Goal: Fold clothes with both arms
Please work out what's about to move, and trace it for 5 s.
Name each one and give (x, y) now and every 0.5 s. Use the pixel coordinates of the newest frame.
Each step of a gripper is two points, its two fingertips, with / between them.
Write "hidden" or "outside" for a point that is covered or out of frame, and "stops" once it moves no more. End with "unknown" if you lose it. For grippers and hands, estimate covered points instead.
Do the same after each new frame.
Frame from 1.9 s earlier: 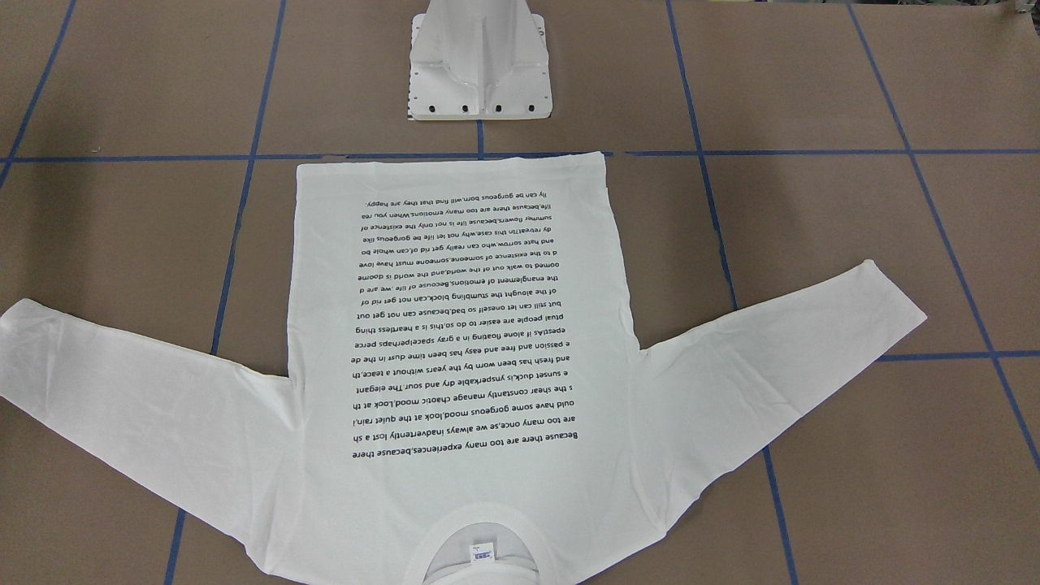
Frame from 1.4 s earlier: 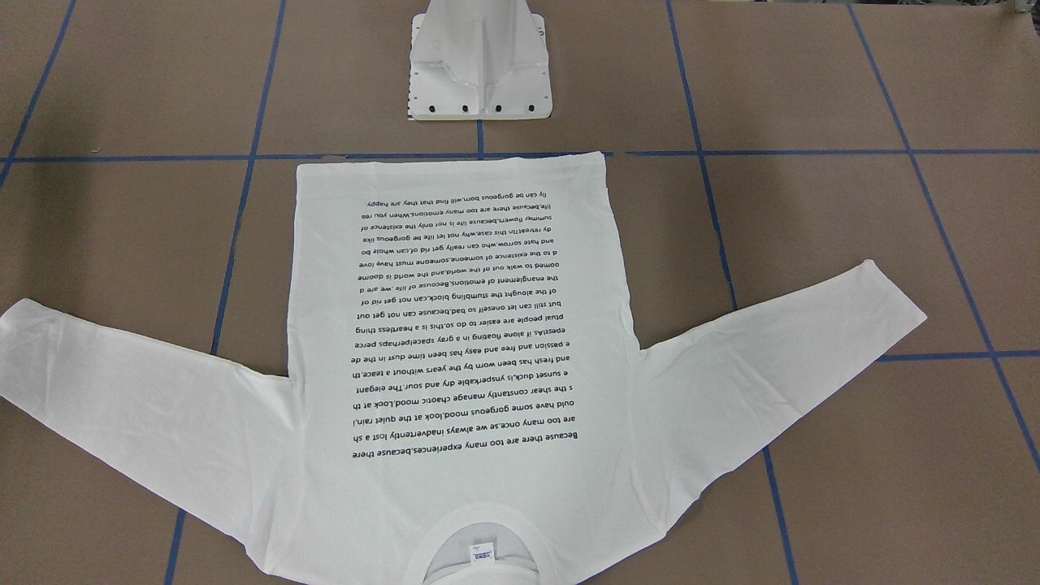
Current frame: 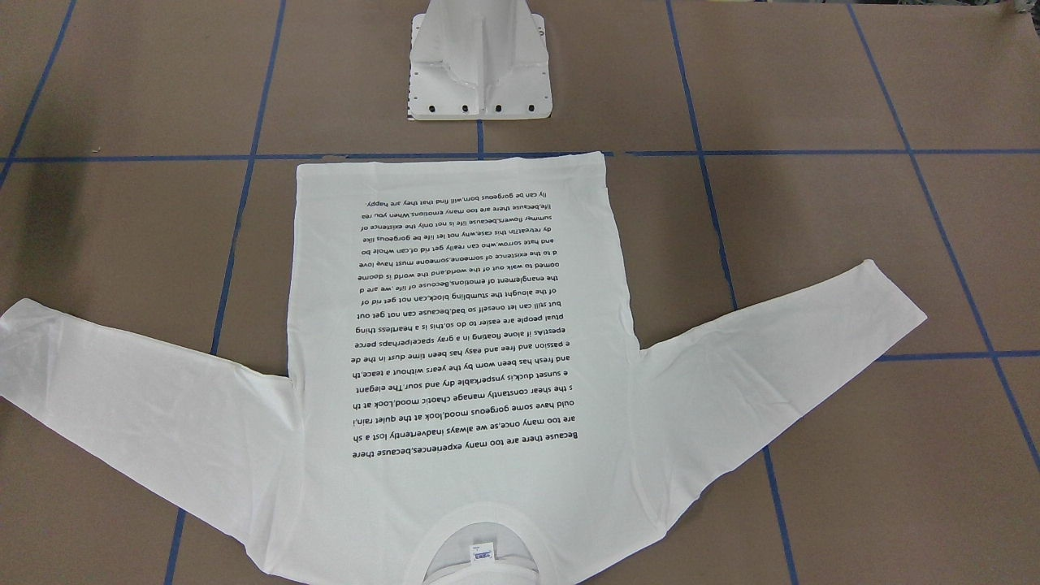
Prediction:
white long-sleeved shirt with black text: (461, 387) (461, 387) (461, 387) (461, 387) (461, 387) (461, 387) (461, 387) (475, 386) (489, 384) (497, 383) (501, 382)
robot's right gripper: outside (19, 316)/outside (23, 321)/outside (29, 321)/outside (28, 318)/outside (19, 312)/(18, 312) (46, 310)/(45, 310) (205, 353)/(205, 353) (441, 366)/(441, 366) (547, 327)/(547, 327) (574, 313)/(574, 313)

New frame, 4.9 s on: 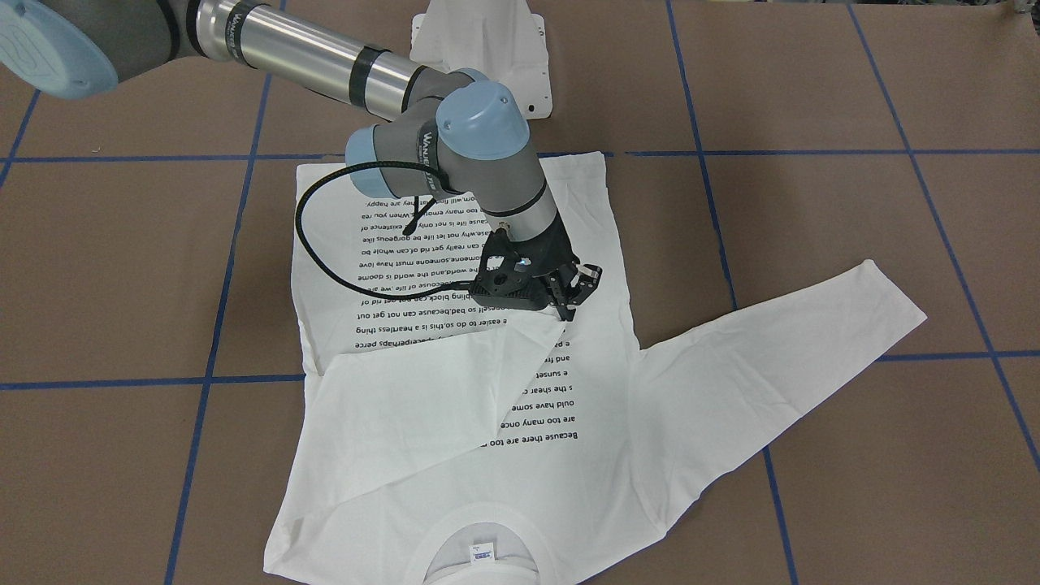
robot's left gripper: outside outside outside outside outside outside/(995, 219) (1001, 288)/(950, 279) (957, 313)/(909, 308) (949, 320)/(908, 315) (930, 317)/(894, 312) (919, 315)/(900, 313)
robot's right gripper: (569, 317)/(569, 317) (592, 308)/(591, 308) (604, 303)/(603, 303) (618, 312)/(614, 312) (640, 310)/(614, 310) (615, 305)/(559, 303) (461, 329)/(405, 318) (424, 338)/(370, 326) stops

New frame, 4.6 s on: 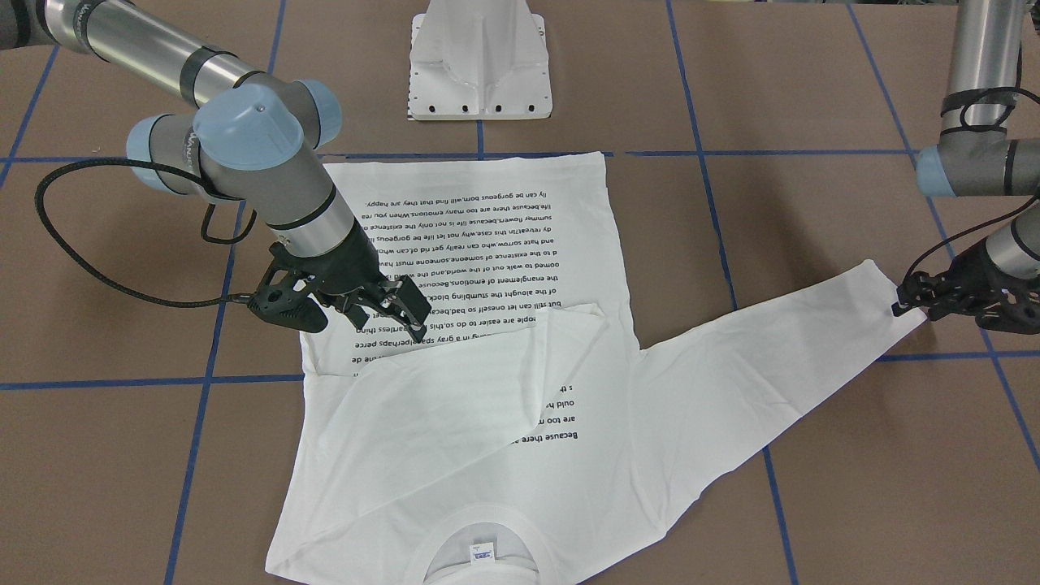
white long-sleeved shirt with black text: (501, 382) (499, 382) (498, 383) (496, 384) (486, 384) (477, 382) (469, 381) stops
robot's left gripper: (928, 317)/(894, 312) (919, 315)/(900, 313) (893, 312)/(892, 312) (821, 301)/(820, 300) (639, 296)/(638, 295) (462, 290)/(461, 290) (375, 306)/(373, 306) (341, 311)/(339, 310) (321, 321)/(320, 321) (317, 330)/(315, 330) (310, 342)/(309, 342)
robot's right gripper: (420, 337)/(366, 326) (421, 336)/(367, 325) (420, 336)/(367, 325) (399, 332)/(346, 321) (320, 325)/(270, 313) (217, 330)/(168, 315) (161, 321)/(111, 310) (154, 323)/(104, 311) stops

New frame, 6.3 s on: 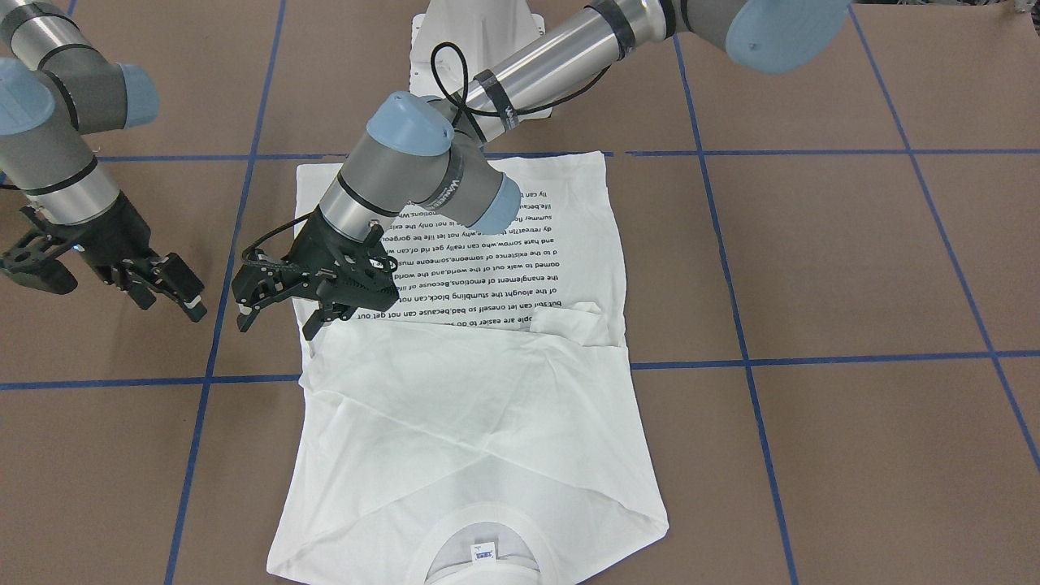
robot's left gripper: (305, 338)/(246, 329) (398, 332)/(346, 325) (534, 330)/(489, 318) (555, 334)/(509, 319) (555, 332)/(510, 317) (558, 332)/(513, 317) (560, 332)/(515, 317) (566, 328)/(522, 313) (567, 325)/(523, 310) (578, 321)/(535, 306) (648, 265)/(609, 255)
robot's right gripper: (200, 317)/(153, 306) (306, 264)/(268, 252) (329, 200)/(295, 186) (323, 177)/(293, 161) (318, 175)/(292, 159) (316, 174)/(291, 160) (316, 172)/(293, 159) (314, 172)/(295, 161) (312, 171)/(298, 163) (306, 167)/(305, 166) (302, 153)/(301, 153)

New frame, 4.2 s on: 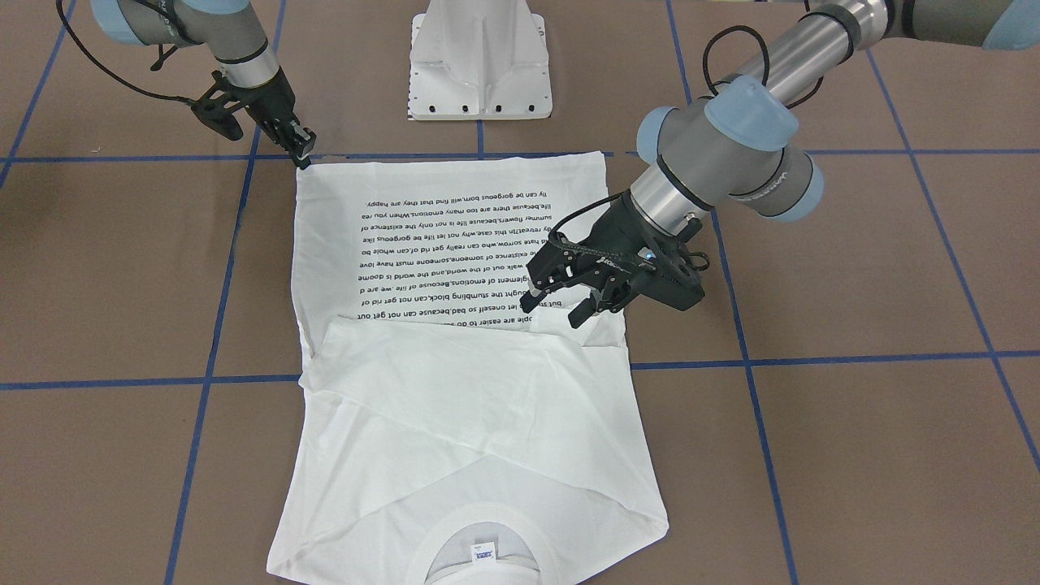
white long-sleeved shirt with black text: (466, 380) (466, 380) (465, 379) (464, 378) (464, 377) (463, 377) (463, 377) (463, 377) (463, 377) (464, 368) (466, 347)
robot's left gripper: (569, 324)/(525, 309) (596, 313)/(553, 299) (655, 238)/(616, 230) (631, 179)/(596, 183) (618, 155)/(585, 165) (607, 145)/(578, 155) (606, 149)/(579, 157) (606, 155)/(583, 163) (595, 160)/(592, 161) (593, 152)/(593, 152) (599, 126)/(599, 126)
robot's right gripper: (308, 169)/(302, 166) (306, 164)/(306, 164) (300, 150)/(300, 150) (299, 150)/(299, 149) (293, 151)/(293, 151) (292, 151)/(292, 151) (292, 151)/(292, 151) (292, 151)/(292, 150) (291, 150)/(291, 150) (294, 146)/(294, 146) (313, 117)/(313, 117)

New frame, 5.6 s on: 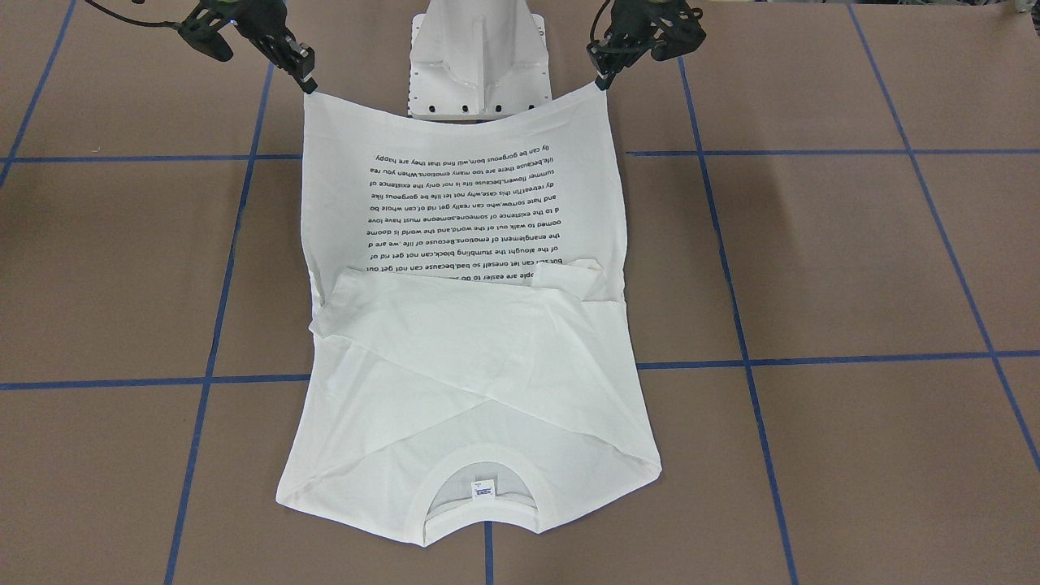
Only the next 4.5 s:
white long-sleeved shirt with black text: (468, 322) (469, 344) (469, 366) (470, 386) (469, 394) (468, 401) (468, 405) stops
robot's left gripper: (599, 92)/(599, 92) (584, 129)/(584, 129) (612, 225)/(612, 225) (648, 316)/(647, 316) (660, 384)/(660, 384) (663, 431)/(663, 431) (663, 457)/(663, 457) (668, 462)/(668, 462) (669, 461)/(669, 461) (705, 472)/(689, 479)
robot's right gripper: (312, 93)/(312, 93) (293, 128)/(292, 128) (289, 209)/(289, 209) (264, 300)/(264, 300) (248, 400)/(248, 400) (255, 449)/(254, 449) (258, 461)/(258, 461) (265, 466)/(265, 466) (271, 468)/(271, 468) (279, 476)/(264, 463)

